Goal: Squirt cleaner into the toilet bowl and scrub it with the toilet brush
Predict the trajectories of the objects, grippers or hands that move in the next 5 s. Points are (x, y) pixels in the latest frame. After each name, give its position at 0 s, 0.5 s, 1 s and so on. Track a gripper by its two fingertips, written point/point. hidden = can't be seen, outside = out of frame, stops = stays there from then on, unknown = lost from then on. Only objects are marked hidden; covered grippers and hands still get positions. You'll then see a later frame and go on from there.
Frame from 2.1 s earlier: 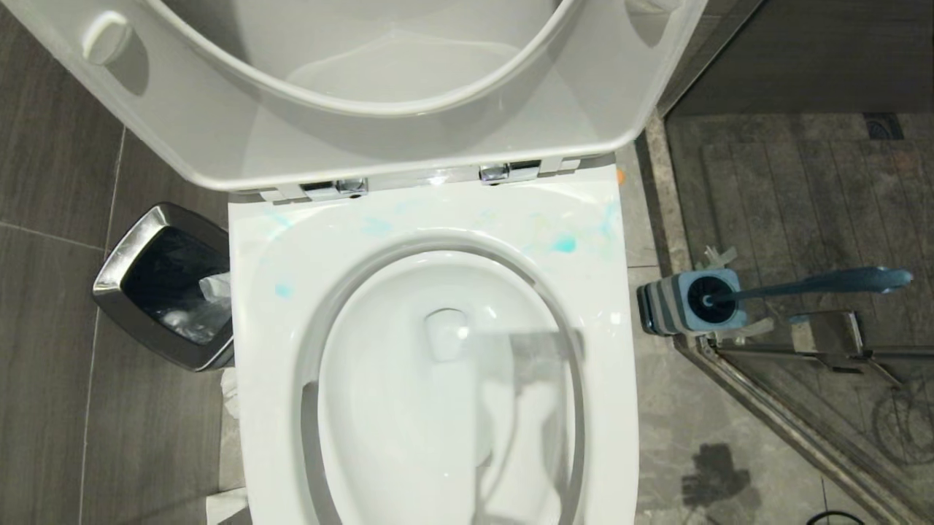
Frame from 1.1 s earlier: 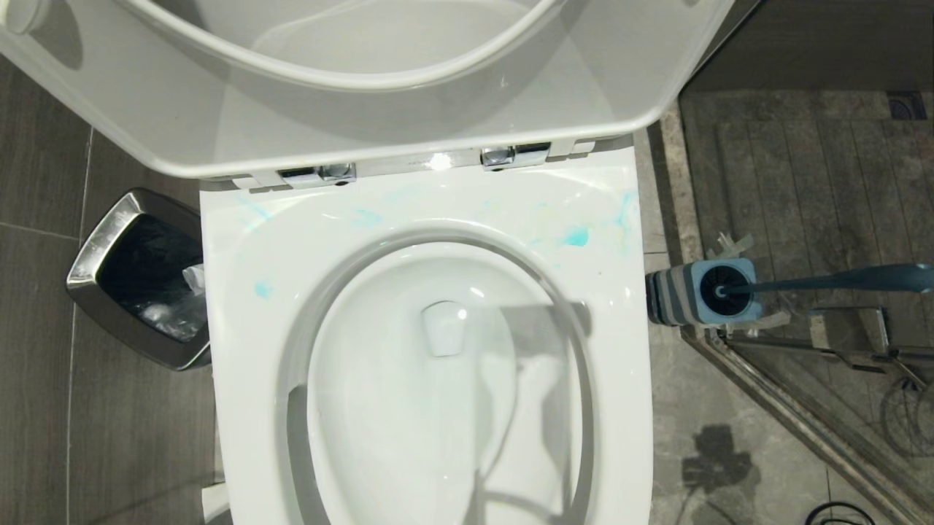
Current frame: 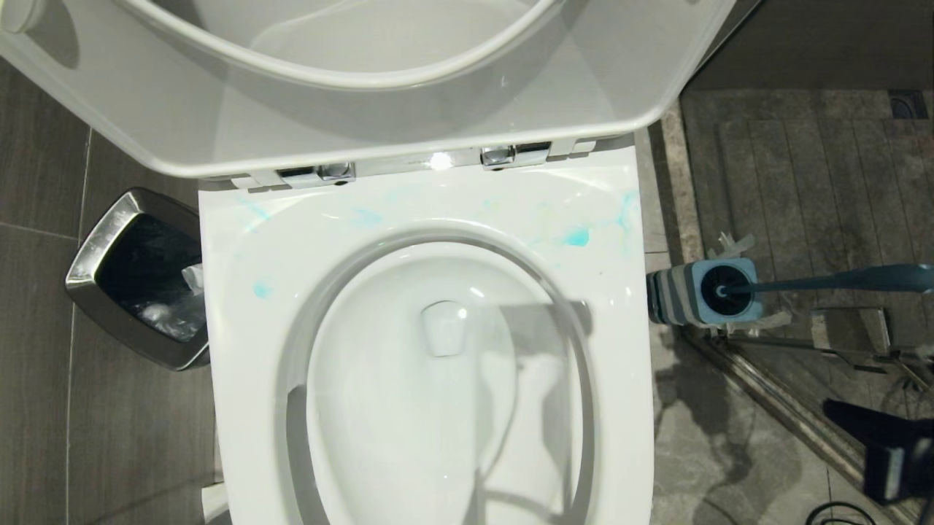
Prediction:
robot's right gripper: (832, 415)/(833, 414) (674, 328)/(676, 328) (643, 288)/(644, 287) (609, 256)/(645, 253) (587, 230)/(637, 222) (577, 210)/(633, 200) (568, 199)/(625, 187) (566, 192)/(624, 175) (560, 200)/(616, 181) (560, 199)/(616, 180) (563, 194)/(606, 178)

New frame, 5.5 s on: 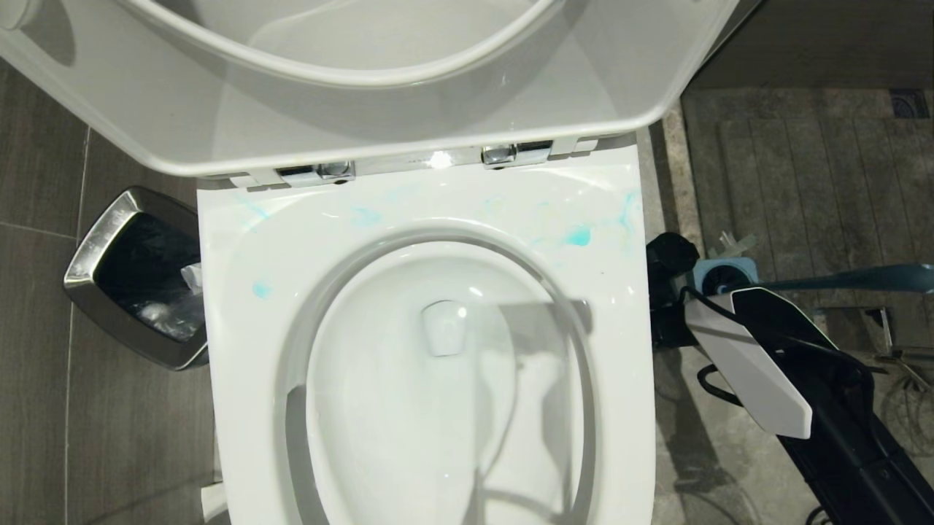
white cleaner bottle with orange cap: hidden hidden hidden (734, 111) (807, 92) (880, 74) (924, 63) (924, 65) (924, 66) (924, 68) (914, 74)
robot's right gripper: (572, 191)/(599, 181) (590, 189)/(618, 180) (628, 159)/(662, 148) (728, 75)/(779, 63) (873, 4)/outside outside outside outside outside outside outside

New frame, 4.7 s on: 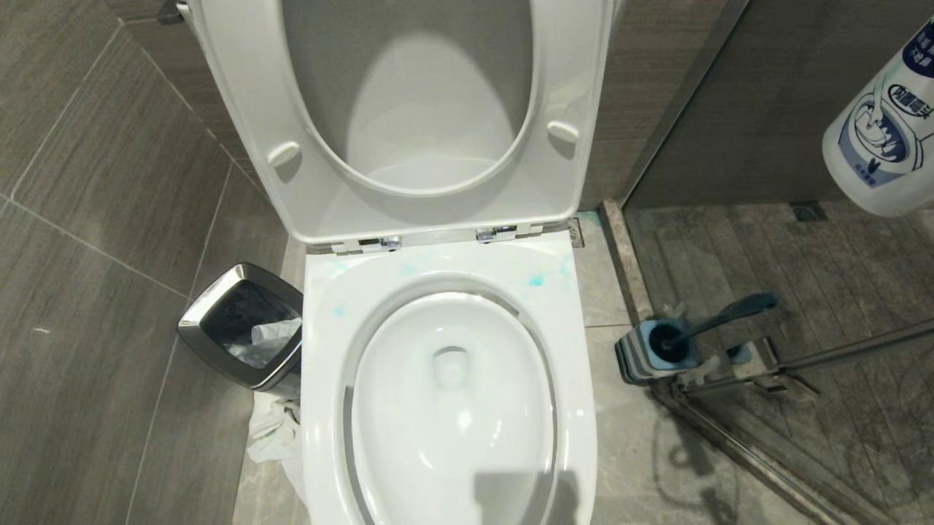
white cleaner bottle with orange cap: (924, 69) (909, 77) (877, 85) (780, 128) (664, 176) (591, 198) (568, 188) (573, 187) (556, 187) (548, 183) (543, 178)
robot's right gripper: outside outside (907, 51)/outside (752, 129)/(810, 99) (637, 195)/(678, 157) (594, 220)/(613, 177) (570, 206)/(573, 166) (553, 215)/(540, 183) (539, 218)/(518, 192) (530, 216)/(505, 193) (523, 212)/(497, 189)

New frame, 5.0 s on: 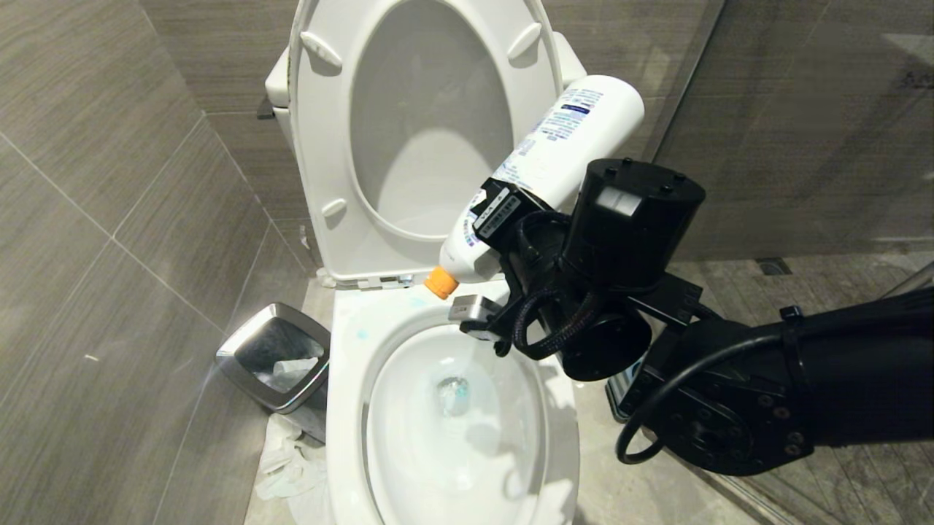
white cleaner bottle with orange cap: (543, 178) (541, 180) (542, 180) (544, 179) (545, 178) (546, 179) (546, 180) (547, 172) (587, 135) (680, 99) (765, 107)
robot's right gripper: (523, 212)/(497, 189) (521, 213)/(494, 191) (524, 213)/(497, 191) (524, 212)/(498, 189) (526, 211)/(499, 188) (525, 211)/(500, 186) (529, 208)/(516, 175) (535, 189)/(544, 147) (548, 124)/(586, 83) (655, 110)/(695, 85) (757, 93)/(796, 82)

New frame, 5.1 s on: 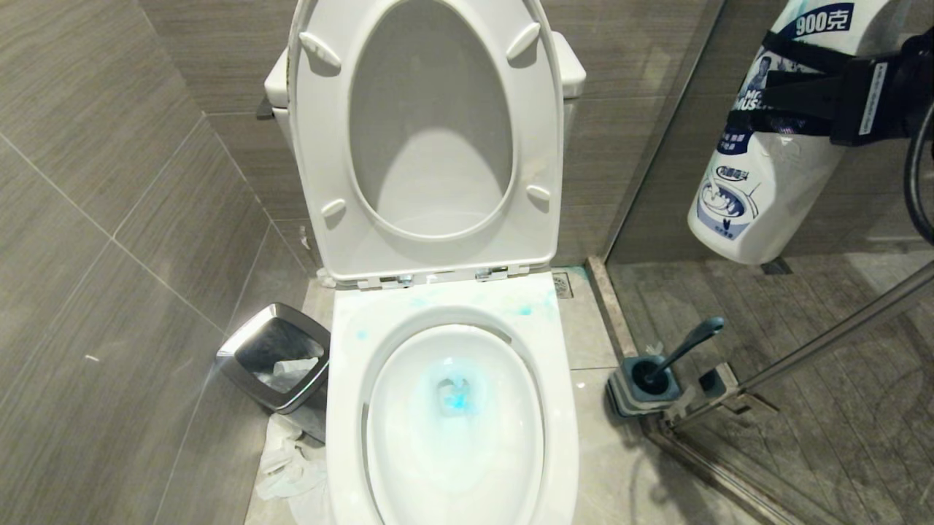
white cleaner bottle with orange cap: (788, 109) (730, 129) (726, 139) (712, 156) (701, 176) (703, 177) (708, 178) (708, 175) (707, 162) (699, 149) (684, 145)
robot's right gripper: (764, 97)/(804, 89) (713, 125)/(749, 119) (711, 134)/(746, 129) (694, 152)/(727, 148) (682, 174)/(713, 169) (685, 176)/(717, 171) (692, 175)/(724, 170) (693, 175)/(725, 169) (694, 157)/(727, 151) (683, 151)/(715, 144) (665, 142)/(696, 136)

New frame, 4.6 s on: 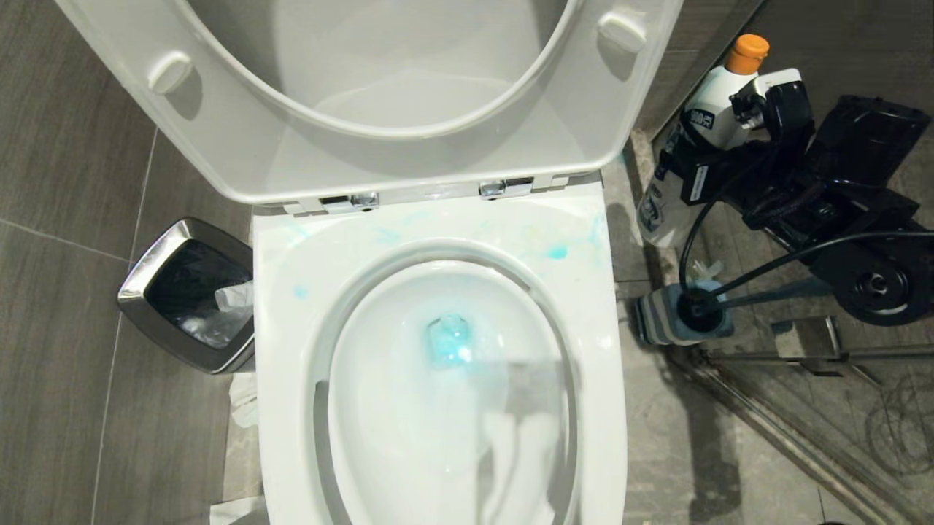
white cleaner bottle with orange cap: (695, 147) (682, 144) (662, 147) (632, 175) (612, 197) (605, 204) stops
robot's right gripper: (680, 149)/(712, 142) (662, 143)/(694, 136) (649, 144)/(680, 137) (615, 168)/(643, 163) (597, 198)/(623, 192) (599, 190)/(624, 185) (595, 195)/(619, 190) (596, 182)/(621, 177) stops

